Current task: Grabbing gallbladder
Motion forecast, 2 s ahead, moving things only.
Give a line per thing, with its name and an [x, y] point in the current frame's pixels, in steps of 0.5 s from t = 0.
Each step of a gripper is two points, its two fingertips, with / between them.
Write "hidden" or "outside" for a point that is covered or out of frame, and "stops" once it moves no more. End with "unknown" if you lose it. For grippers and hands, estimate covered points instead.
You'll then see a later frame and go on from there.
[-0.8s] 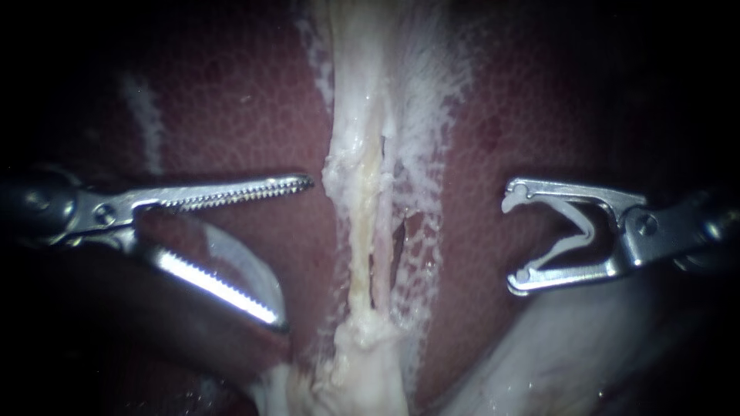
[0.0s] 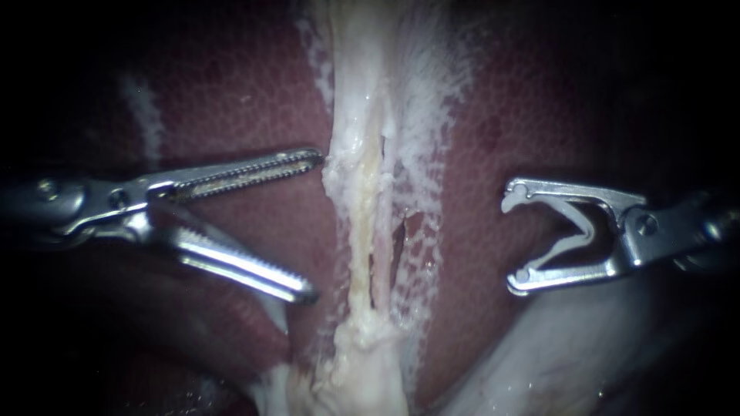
left gripper: [320, 157]/[314, 297] [334, 159]/[340, 247] [323, 146]/[335, 218] [330, 141]/[345, 207] [354, 153]/[365, 186]

